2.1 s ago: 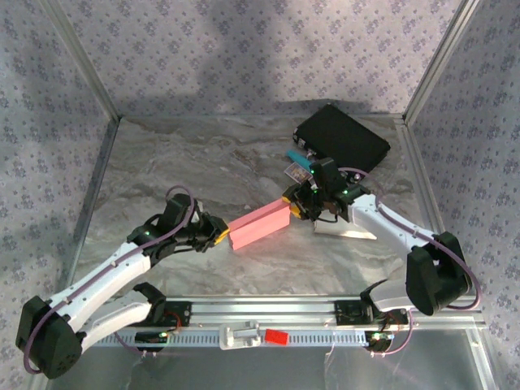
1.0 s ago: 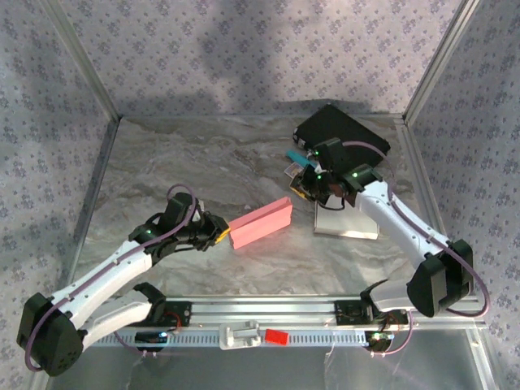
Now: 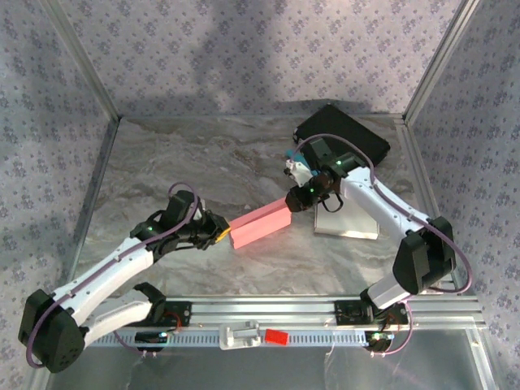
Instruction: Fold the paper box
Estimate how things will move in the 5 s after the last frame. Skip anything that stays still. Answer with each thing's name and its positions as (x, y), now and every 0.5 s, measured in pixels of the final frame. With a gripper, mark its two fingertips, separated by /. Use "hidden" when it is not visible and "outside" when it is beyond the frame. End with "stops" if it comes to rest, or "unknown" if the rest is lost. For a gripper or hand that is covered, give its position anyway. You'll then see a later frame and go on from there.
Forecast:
robot's right gripper: (290, 207)/(296, 204) (290, 204)/(294, 202) (291, 201)/(291, 201) (292, 200)/(292, 200) (292, 196)/(293, 196) (292, 197)/(292, 197) (292, 198)/(292, 198) (290, 200)/(293, 199) (294, 188)/(302, 188) (286, 184)/(294, 189) (285, 188)/(292, 192)

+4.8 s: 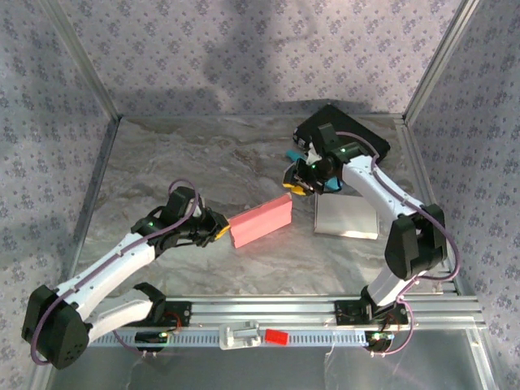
robot's right gripper: (285, 185)/(292, 190) (286, 192)/(291, 195) (287, 193)/(291, 195) (287, 193)/(294, 194) (296, 196)/(302, 195) (291, 197)/(296, 195) (289, 197)/(292, 195) stops

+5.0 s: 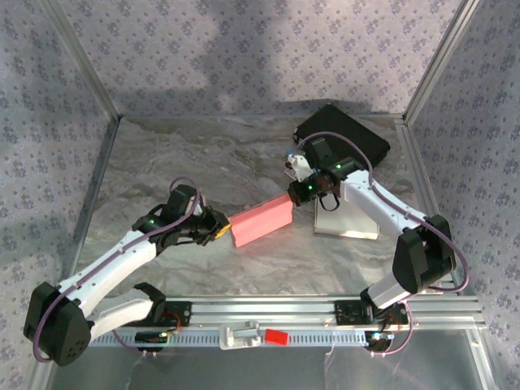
robot's left gripper: (226, 227)/(229, 225) (226, 228)/(229, 225) (219, 223)/(223, 217) (220, 214)/(225, 203) (222, 216)/(226, 206) (224, 219)/(228, 211) stops
robot's right gripper: (292, 196)/(292, 196) (292, 197)/(292, 197) (293, 196)/(293, 196) (292, 197)/(292, 197) (292, 197)/(292, 197) (292, 197)/(292, 197) (292, 199)/(296, 197) (299, 184)/(312, 187) (292, 186)/(301, 200) (290, 191)/(296, 203) (291, 194)/(295, 203)

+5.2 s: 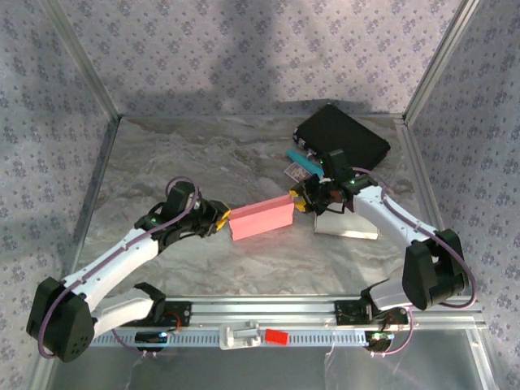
robot's right gripper: (291, 195)/(296, 204) (294, 183)/(298, 185) (296, 200)/(301, 199) (291, 199)/(296, 198) (293, 199)/(296, 198) (294, 196)/(294, 196) (294, 196)/(294, 196) (294, 198)/(295, 198) (294, 204)/(299, 203) (295, 200)/(307, 202) (293, 191)/(301, 204)

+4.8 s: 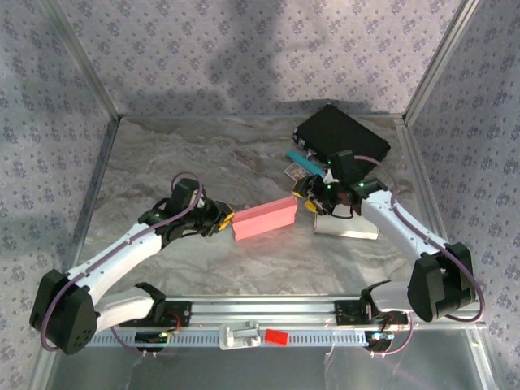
robot's right gripper: (294, 192)/(305, 203) (293, 194)/(300, 207) (297, 197)/(302, 209) (298, 198)/(301, 210) (297, 199)/(299, 207) (297, 202)/(300, 209) (298, 203)/(300, 209) (296, 202)/(299, 206) (296, 204)/(299, 207) (297, 206)/(298, 207) (295, 208)/(299, 210)

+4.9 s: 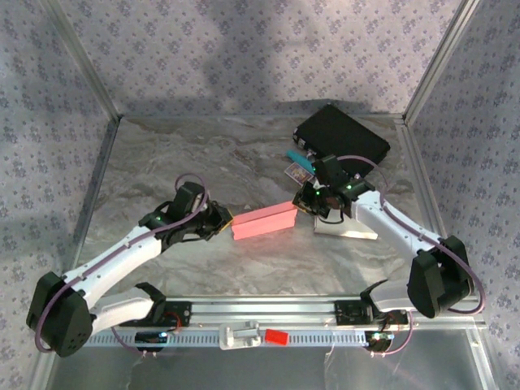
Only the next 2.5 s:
robot's left gripper: (230, 222)/(232, 221) (225, 251)/(229, 249) (197, 224)/(217, 210) (143, 216)/(172, 207) (142, 199)/(170, 194) (146, 192)/(173, 189)
robot's right gripper: (296, 207)/(298, 209) (303, 252)/(313, 255) (325, 209)/(354, 218) (349, 206)/(379, 209) (353, 188)/(380, 192) (349, 187)/(376, 189)

